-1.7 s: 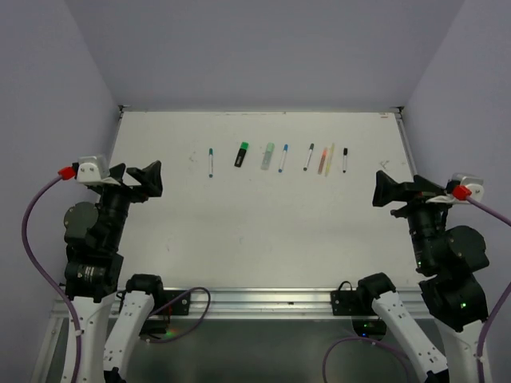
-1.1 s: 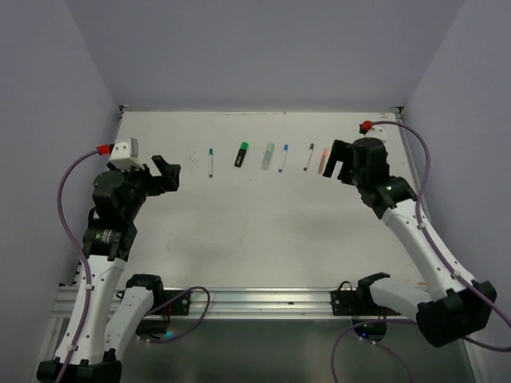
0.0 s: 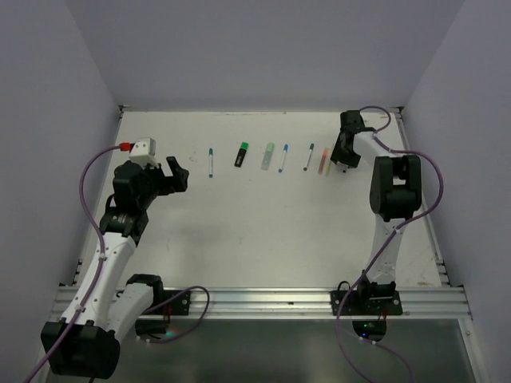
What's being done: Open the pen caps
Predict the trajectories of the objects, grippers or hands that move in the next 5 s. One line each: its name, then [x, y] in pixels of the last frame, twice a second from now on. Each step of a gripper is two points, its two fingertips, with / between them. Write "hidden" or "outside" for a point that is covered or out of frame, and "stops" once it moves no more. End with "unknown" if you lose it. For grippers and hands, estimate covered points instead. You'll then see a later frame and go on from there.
white marker with black ends: [345, 161] [329, 157] [313, 153] [295, 167] [282, 179] [277, 180] [267, 189] [260, 197] stops
black pen cap: hidden hidden [307, 139] [294, 154] [281, 165] [276, 166] [268, 176] [263, 185] hidden hidden hidden
robot's left gripper: [159, 173]/[186, 171] [161, 172]/[188, 171] [180, 177]/[203, 173] [235, 168]/[249, 167] [272, 175]/[287, 175] [281, 174]/[283, 174] [269, 181]/[269, 181] [266, 194]/[267, 194] [267, 194]/[267, 194] [264, 197]/[268, 200] [261, 205]/[263, 206]
robot's right gripper: [338, 163]/[348, 166] [345, 164]/[346, 164] [323, 155]/[325, 155] [290, 178]/[291, 178] [282, 184]/[283, 184] [278, 185]/[279, 185] [272, 188]/[289, 183] [262, 177]/[277, 174] [257, 183]/[266, 182] [258, 184]/[260, 184] [257, 183]/[259, 183]

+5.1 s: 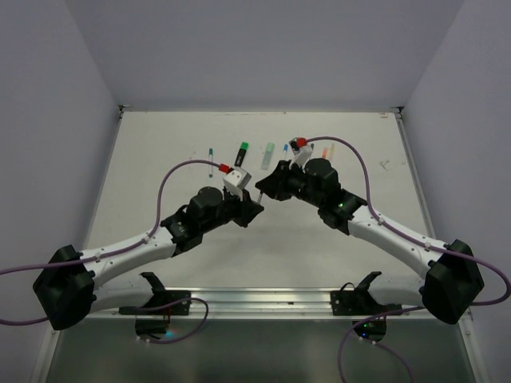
white marker with black ends: [259, 199] [256, 199] [262, 182] [273, 155] [284, 129] [276, 150] [263, 185] [261, 187] [259, 189] [257, 192] [256, 192]
robot's left gripper: [261, 206]/[263, 207] [259, 213]/[260, 213] [257, 207]/[259, 208] [259, 203]/[260, 204] [254, 239]/[258, 241] [237, 206]/[260, 220] [246, 185]/[267, 198] [257, 189]/[271, 197] [264, 193]/[265, 194] [263, 200]/[265, 201] [264, 198]/[265, 199]
robot's right gripper: [257, 184]/[260, 183] [254, 185]/[257, 185] [252, 178]/[254, 178] [259, 170]/[261, 170] [297, 98]/[299, 99] [275, 143]/[278, 143] [260, 170]/[263, 170] [258, 172]/[260, 172] [255, 173]/[257, 173] [253, 176]/[256, 176] [251, 172]/[254, 172]

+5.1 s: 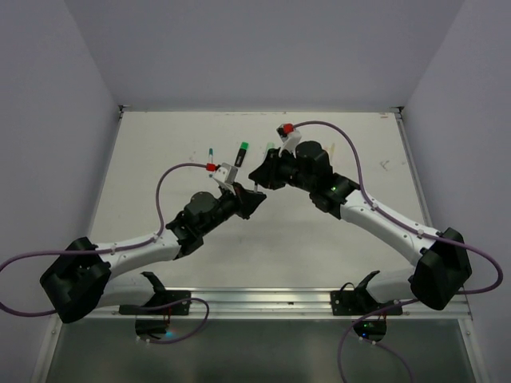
white marker with black ends: [255, 191] [253, 225] [252, 246] hidden [236, 230] stops
robot's left gripper: [265, 198]/[266, 198] [259, 252]/[260, 252] [251, 237]/[252, 238] [236, 228]/[238, 228] [231, 228]/[237, 229] [224, 226]/[239, 228] [194, 189]/[223, 188] [165, 183]/[195, 182] [160, 188]/[190, 186] stops
robot's right gripper: [252, 171]/[254, 171] [305, 64]/[308, 64] [289, 109]/[292, 109] [277, 173]/[279, 173] [272, 182]/[275, 182] [264, 189]/[267, 189] [238, 197]/[241, 197] [240, 203]/[243, 204] [237, 203]/[244, 203] [236, 196]/[254, 196] [305, 151]/[322, 157]

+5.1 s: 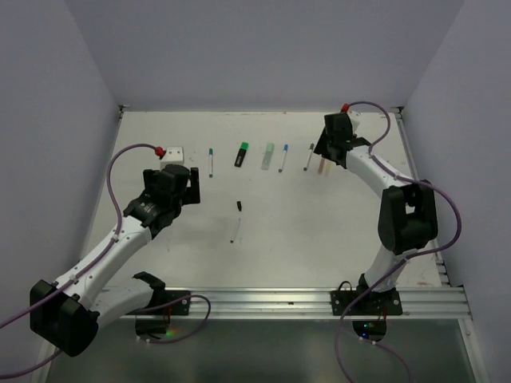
thin yellow highlighter: [330, 160] [330, 160] [330, 160] [328, 165] [303, 171] [278, 177] [263, 181] [263, 184] [258, 204] [260, 209] [260, 209]
robot's left gripper: [159, 190]/[190, 188] [161, 191]/[191, 190] [161, 192]/[191, 191] [174, 192]/[203, 192] [227, 192]/[249, 195] [251, 203]/[268, 206] [257, 205]/[267, 207] [264, 204]/[265, 204] [259, 219]/[260, 220] [262, 223]/[263, 223] [262, 223]/[263, 224]
robot's right gripper: [320, 151]/[333, 156] [329, 156]/[334, 158] [330, 160]/[332, 161] [329, 168]/[330, 169] [275, 180]/[276, 180] [262, 187]/[263, 187] [261, 189]/[262, 189] [260, 193]/[261, 193] [264, 182]/[276, 183] [261, 186]/[272, 187] [262, 188]/[264, 189]

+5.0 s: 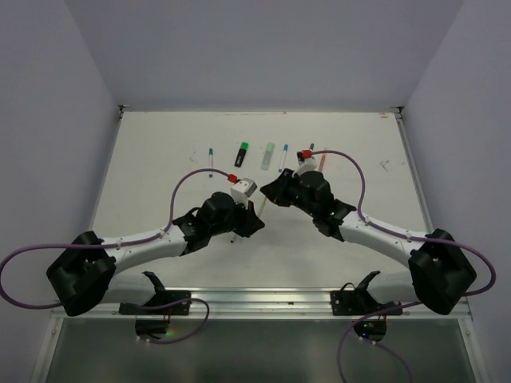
thin yellow highlighter: [260, 209] [265, 199] [261, 229] [252, 226] stops
robot's left gripper: [262, 223]/[263, 224] [267, 217]/[268, 217] [258, 246]/[259, 247] [251, 239]/[252, 239] [248, 236]/[250, 237] [246, 236]/[250, 237] [247, 235]/[249, 236] [243, 235]/[250, 236] [242, 216]/[254, 217] [194, 186]/[223, 185] [178, 188]/[207, 187]
robot's right gripper: [262, 188]/[264, 189] [266, 178]/[268, 179] [308, 111]/[310, 111] [291, 169]/[293, 170] [280, 192]/[282, 193] [274, 199]/[276, 200] [267, 204]/[269, 205] [262, 203]/[263, 203] [258, 200]/[263, 201] [273, 183]/[287, 186] [319, 150]/[332, 155]

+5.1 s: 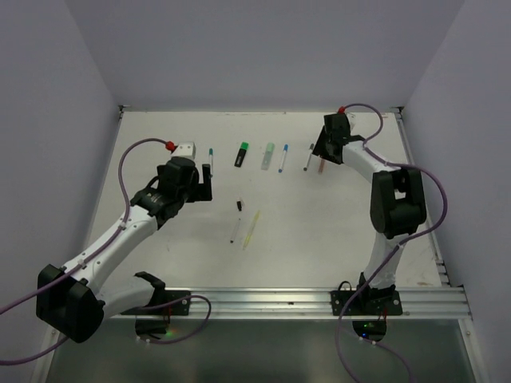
thin orange highlighter: [323, 160] [323, 160] [316, 178] [275, 188] [249, 195] [247, 196] [244, 200] [249, 205] [254, 204] [271, 184] [295, 146]
robot's left gripper: [178, 188]/[207, 188] [178, 188]/[207, 187] [196, 191]/[221, 190] [234, 192]/[251, 190] [246, 195]/[252, 194] [248, 195]/[249, 195] [246, 202]/[248, 202] [251, 205]/[252, 206] [256, 206]/[258, 206] [267, 197]/[268, 197] [264, 246]/[264, 246]
robot's right gripper: [318, 153]/[330, 158] [322, 166]/[325, 167] [313, 185]/[316, 186] [258, 205]/[260, 204] [249, 204]/[251, 204] [244, 207]/[256, 203] [248, 188]/[264, 184] [243, 192]/[251, 191] [249, 189]/[252, 189] [263, 173]/[265, 174] [303, 115]/[305, 116]

